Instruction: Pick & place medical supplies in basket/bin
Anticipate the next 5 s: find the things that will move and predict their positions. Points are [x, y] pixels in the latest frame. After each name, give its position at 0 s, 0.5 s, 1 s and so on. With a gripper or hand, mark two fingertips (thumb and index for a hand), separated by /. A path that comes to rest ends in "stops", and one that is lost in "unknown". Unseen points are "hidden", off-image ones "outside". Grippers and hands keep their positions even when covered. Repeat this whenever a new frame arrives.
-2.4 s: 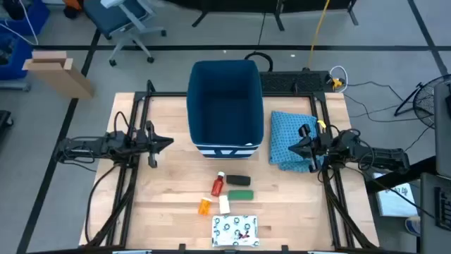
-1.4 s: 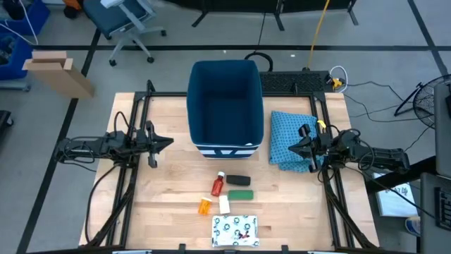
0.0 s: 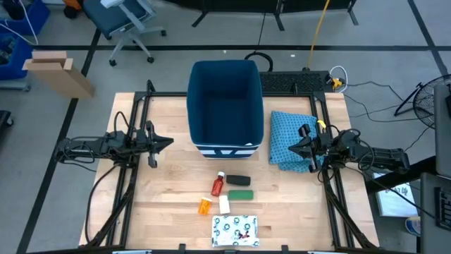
robot's right gripper: [288, 149]/[288, 149] [288, 149]/[288, 149] [288, 149]/[288, 149] [288, 149]/[288, 149] [288, 149]/[288, 149] [290, 147]/[290, 147] [288, 144]/[288, 141] [266, 174]/[264, 163] [259, 216]/[257, 205] [257, 241]/[253, 231] [256, 237]/[253, 228]

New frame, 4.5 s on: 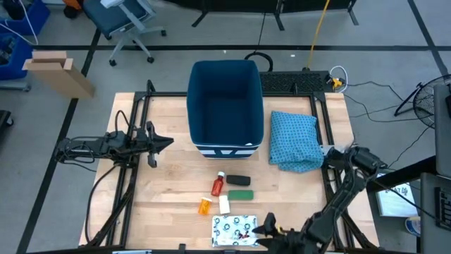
white patterned pouch: [235, 231] [235, 231] [234, 231] [231, 230] [225, 228] [225, 227] [225, 227] stops
robot's right gripper: [257, 241]/[253, 231] [256, 237]/[253, 228] [253, 244]/[249, 236] [248, 242]/[245, 235] [244, 244]/[241, 240] [247, 234]/[247, 234] [244, 239]/[244, 239] [222, 246]/[222, 246] [222, 247]/[222, 231] [228, 245]/[228, 233] [227, 234]/[227, 232]

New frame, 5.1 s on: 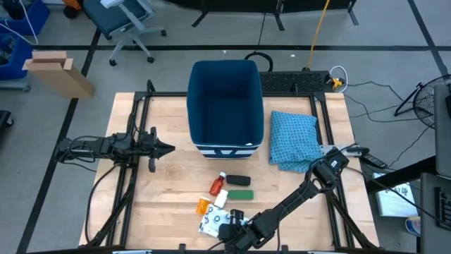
white patterned pouch: [223, 224] [229, 226] [248, 199] [250, 171] [236, 126] [221, 96] [219, 105] [221, 112] [220, 112] [221, 115] [223, 119]
human hand on the right: outside outside outside outside outside outside outside outside [381, 4]/[373, 13] [397, 34]/[389, 41] [423, 84]/[416, 89]
robot's left gripper: [175, 148]/[175, 149] [175, 147]/[175, 149] [175, 146]/[175, 147] [174, 144]/[174, 146] [173, 141]/[173, 143] stops
robot's right gripper: [227, 234]/[227, 233] [237, 232]/[237, 232] [260, 207]/[260, 207] [265, 182]/[265, 182] [251, 124]/[251, 124] [225, 98]/[225, 98] [223, 110]/[223, 110] [225, 118]/[225, 118] [229, 120]/[229, 120] [226, 109]/[226, 109] [227, 129]/[227, 129]

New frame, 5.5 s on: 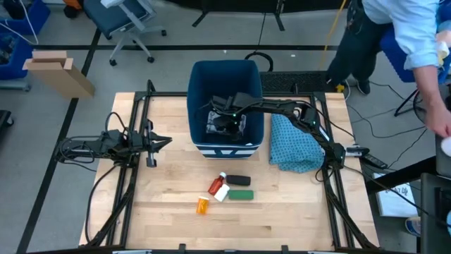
human hand on the right: [449, 133]/[443, 137] [407, 102]/[400, 107] outside outside outside outside outside outside outside outside outside
robot's left gripper: [171, 138]/[172, 140] [172, 139]/[172, 141] [172, 138]/[172, 140] [171, 134]/[172, 136] [171, 134]/[171, 135] [171, 134]/[171, 135] [171, 134]/[172, 135] [173, 140]/[173, 142] [177, 150]/[178, 151] [186, 171]/[187, 173] [204, 191]/[207, 198]
robot's right gripper: [229, 131]/[229, 131] [229, 129]/[228, 123] [230, 112]/[229, 102] [239, 109]/[238, 106] [257, 137]/[257, 137] [264, 147]/[264, 147] [260, 160]/[260, 160] [263, 162]/[263, 162] [263, 160]/[263, 160] stops

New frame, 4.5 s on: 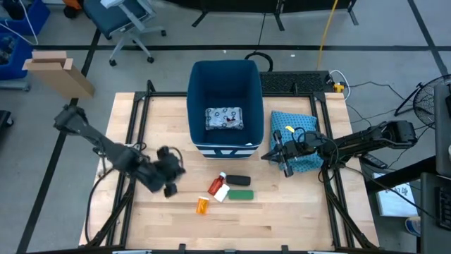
orange pill bottle: [202, 205] hidden hidden hidden hidden [175, 177] [172, 170] [168, 143] [185, 108] [218, 87] [228, 92]
robot's left gripper: [186, 171]/[187, 173] [204, 191]/[207, 198] [198, 193]/[210, 206] [199, 197]/[210, 209] [199, 196]/[202, 203] [182, 175]/[182, 184] [176, 163]/[175, 171] [174, 154]/[172, 162] [181, 97]/[185, 104] [218, 83]/[220, 91] [228, 88]/[227, 95]
robot's right gripper: [261, 157]/[261, 157] [261, 158]/[261, 158] [261, 160]/[261, 160] [261, 160]/[261, 160] [261, 160]/[261, 160] [261, 161]/[261, 161] [264, 165]/[264, 165] [266, 154]/[266, 154] [268, 149]/[268, 149] stops

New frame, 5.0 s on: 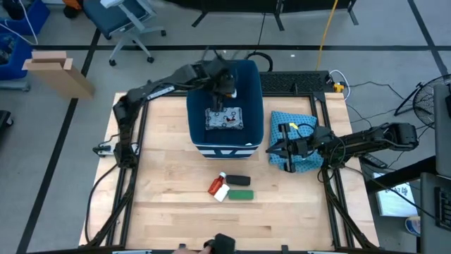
orange pill bottle: [228, 92] [225, 97] hidden hidden [219, 101] stops
human hand on the left: [209, 252]/[209, 246] [209, 247]/[206, 239] [208, 245]/[205, 236] [205, 243]/[201, 233] [190, 249]/[190, 238] outside outside outside outside outside outside
robot's left gripper: [228, 88]/[227, 95] [224, 95]/[224, 101] [222, 107]/[221, 112] [221, 92]/[220, 104] [199, 70]/[201, 90] [184, 115]/[184, 116] [178, 132]/[178, 132] [179, 129]/[179, 130] stops
robot's right gripper: [266, 150]/[266, 150] [265, 151]/[265, 151] [264, 152]/[264, 152] [265, 152]/[265, 152] [265, 152]/[265, 152] [265, 152]/[265, 152] [264, 150]/[264, 150] [254, 141]/[254, 141] [258, 164]/[258, 159] [245, 200]/[244, 188] [243, 201]/[242, 189]

